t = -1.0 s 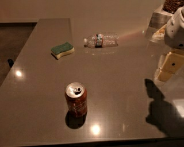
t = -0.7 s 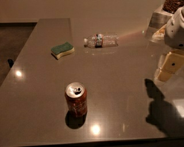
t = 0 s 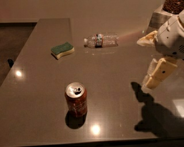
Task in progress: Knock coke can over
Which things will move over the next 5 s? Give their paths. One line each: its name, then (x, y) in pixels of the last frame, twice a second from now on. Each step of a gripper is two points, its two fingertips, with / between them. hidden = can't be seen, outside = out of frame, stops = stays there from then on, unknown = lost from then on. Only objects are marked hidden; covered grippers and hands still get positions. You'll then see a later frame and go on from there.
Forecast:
red coke can: (76, 100) (76, 100) (76, 100) (76, 100) (76, 100) (76, 100) (76, 100) (79, 95) (88, 82) (99, 69) (107, 66)
robot gripper: (145, 91)/(138, 42) (130, 99)/(121, 48) (118, 106)/(107, 55) (107, 113)/(95, 61) (95, 119)/(82, 67) (88, 118)/(77, 72) (81, 117)/(71, 76) (79, 103)/(73, 81) (87, 89)/(82, 69) (98, 75)/(92, 56) (106, 73)/(100, 54)

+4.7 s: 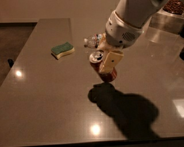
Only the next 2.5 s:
red coke can: (103, 67) (109, 66) (112, 67) (112, 70) (109, 74) (106, 77)
robot gripper: (101, 72)/(96, 53) (108, 73)/(102, 54) (110, 76)/(104, 58) (110, 79)/(103, 62) (112, 87)/(105, 61) (115, 93)/(106, 58)

